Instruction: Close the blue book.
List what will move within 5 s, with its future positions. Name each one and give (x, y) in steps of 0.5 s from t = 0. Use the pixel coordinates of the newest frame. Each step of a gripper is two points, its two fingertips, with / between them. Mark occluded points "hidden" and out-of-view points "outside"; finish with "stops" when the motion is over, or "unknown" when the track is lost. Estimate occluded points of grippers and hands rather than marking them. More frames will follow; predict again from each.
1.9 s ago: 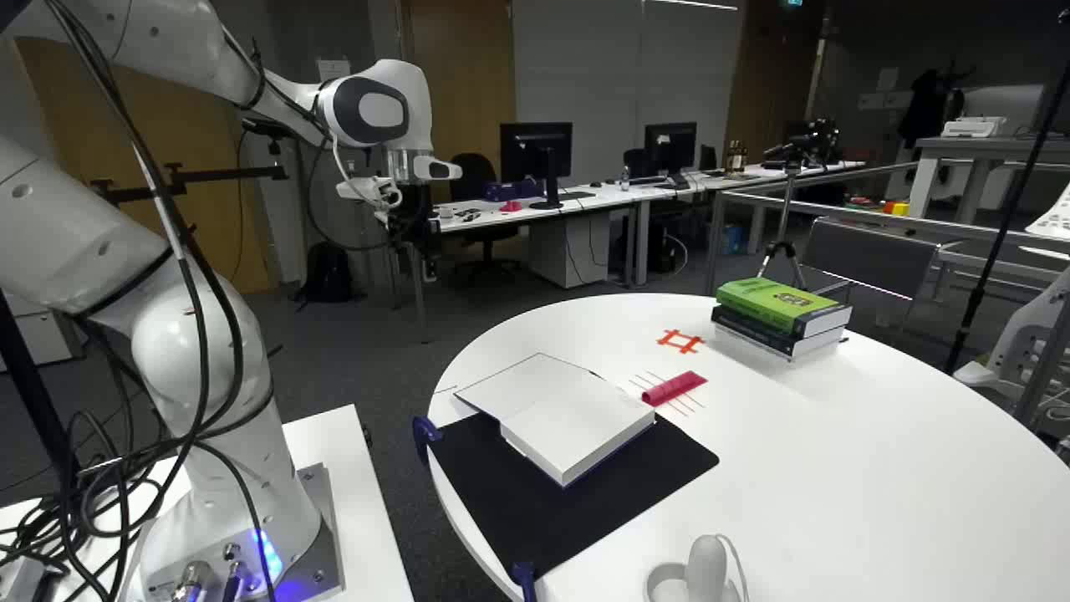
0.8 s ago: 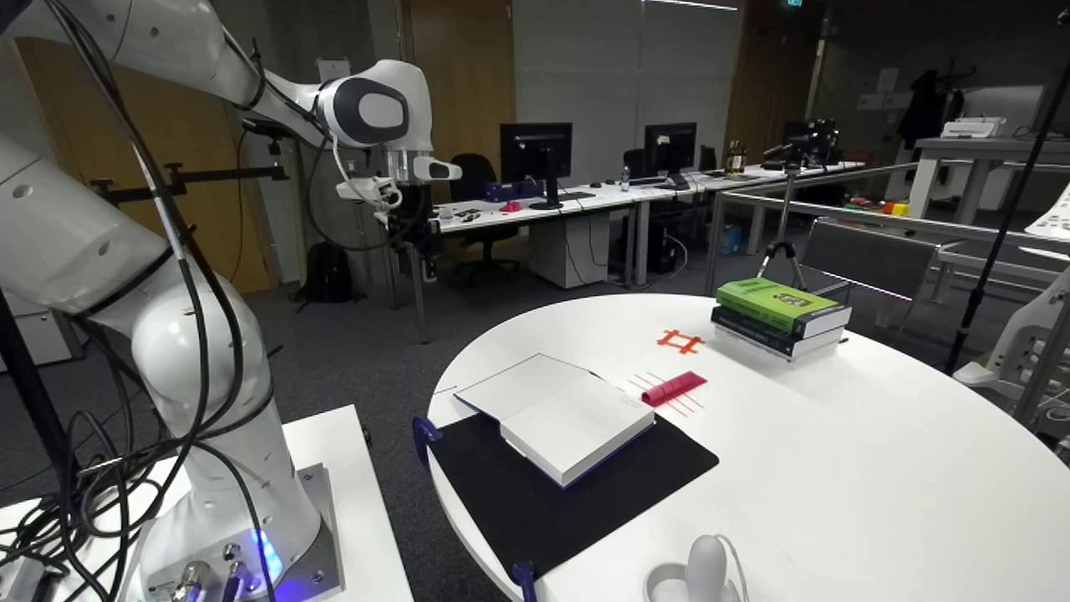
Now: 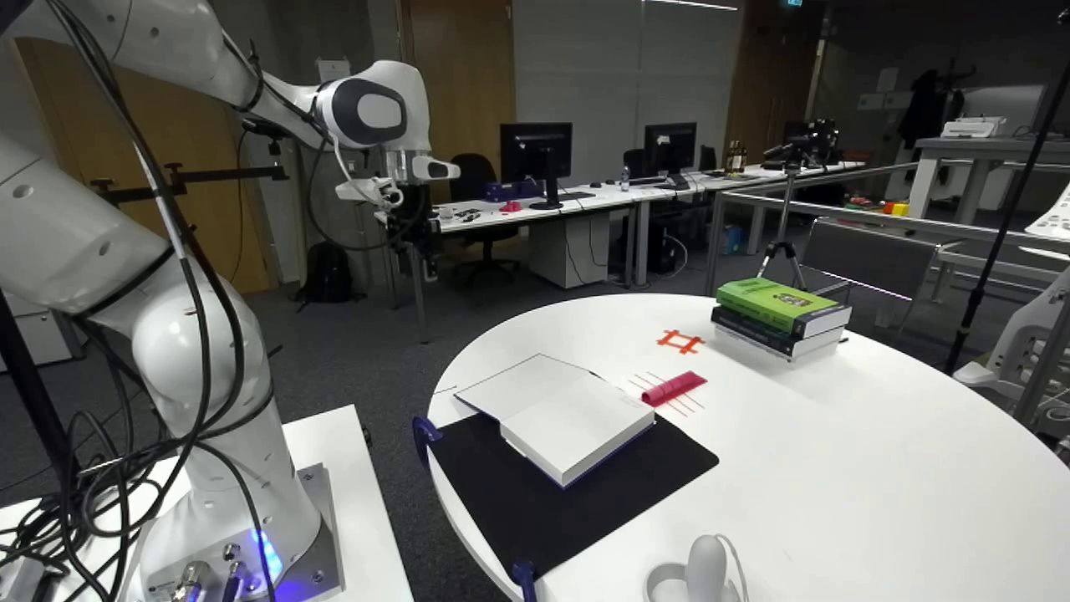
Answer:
gripper: (433, 279)/(408, 273) (432, 290)/(402, 287) (427, 299)/(394, 296) (427, 300)/(394, 296) (427, 300)/(394, 296) (427, 300)/(394, 296) (437, 293)/(401, 294) (460, 274)/(418, 284) (485, 288)/(441, 302) (489, 297)/(445, 310) (488, 298)/(444, 310)

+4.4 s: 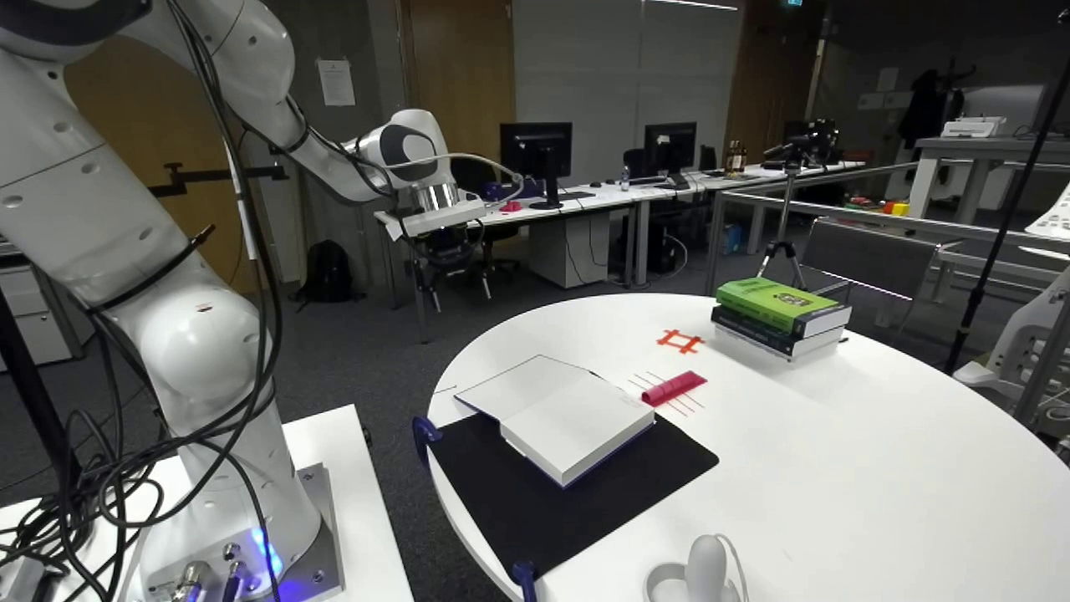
gripper: (489, 297)/(445, 310) (489, 297)/(445, 310) (459, 315)/(416, 328) (425, 325)/(385, 340) (425, 325)/(385, 340) (425, 325)/(385, 340) (425, 325)/(385, 340) (431, 321)/(391, 336) (456, 304)/(416, 317) (463, 331)/(423, 343) (472, 341)/(432, 352)

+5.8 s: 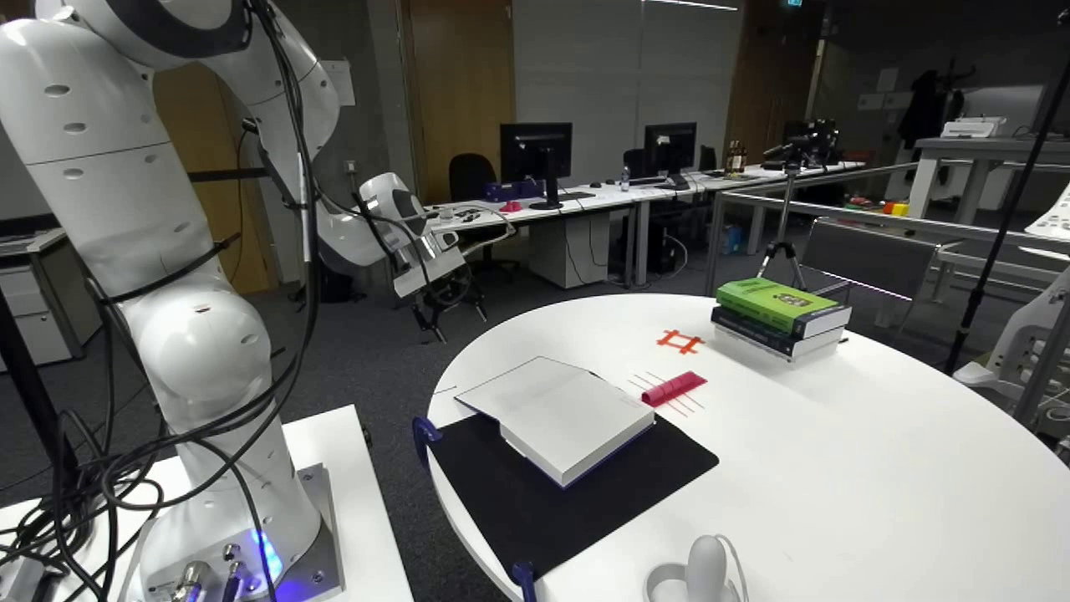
gripper: (484, 319)/(449, 339) (490, 312)/(458, 337) (490, 318)/(458, 343) (487, 314)/(456, 341) (480, 321)/(452, 351) (483, 340)/(455, 371) (483, 363)/(453, 393) stops

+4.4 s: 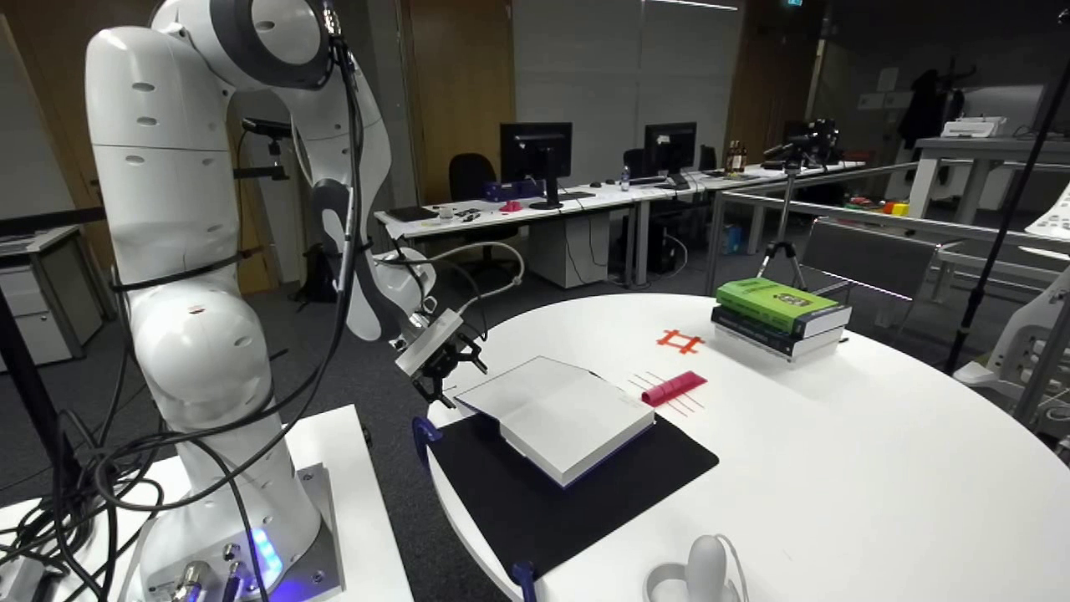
blue hardcover book: (557, 418) (557, 418) (557, 418) (557, 418) (557, 418) (557, 417) (559, 414) (561, 407) (563, 401) (564, 396) (566, 391)
gripper: (483, 373)/(455, 404) (479, 368)/(453, 400) (479, 364)/(455, 398) (486, 371)/(461, 404) (492, 378)/(467, 409) (494, 380)/(469, 412) (495, 368)/(473, 399) (500, 345)/(480, 377) (505, 328)/(483, 360) (510, 316)/(487, 347) (519, 315)/(493, 342)

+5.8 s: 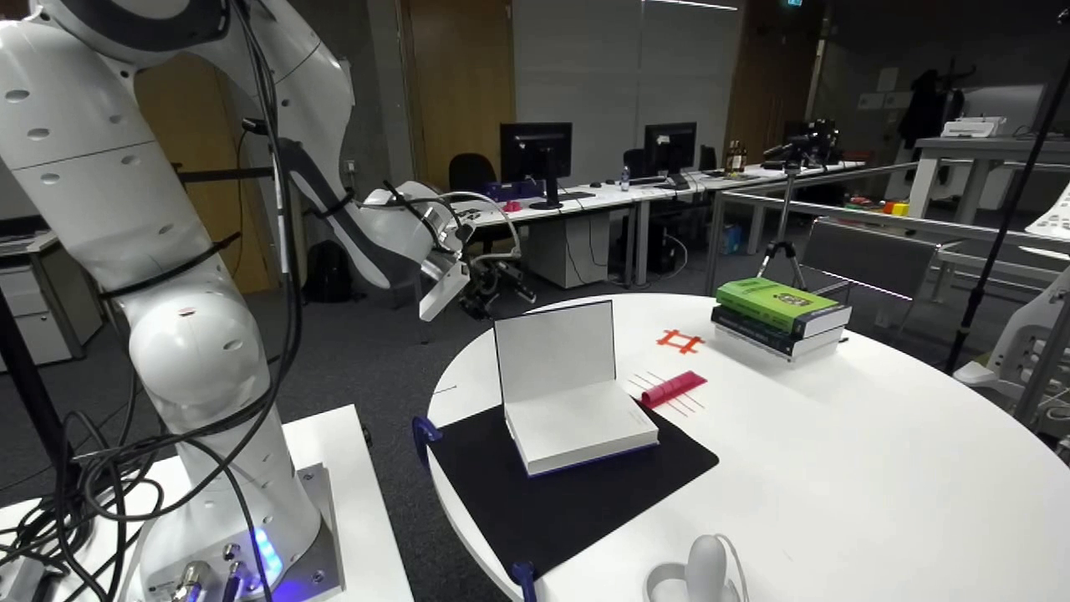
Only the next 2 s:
blue hardcover book: (568, 391) (572, 399) (577, 413) (580, 426) (580, 426)
gripper: (532, 300)/(506, 322) (535, 311)/(508, 326) (555, 328)/(527, 339) (557, 335)/(527, 343) (529, 308)/(499, 310)

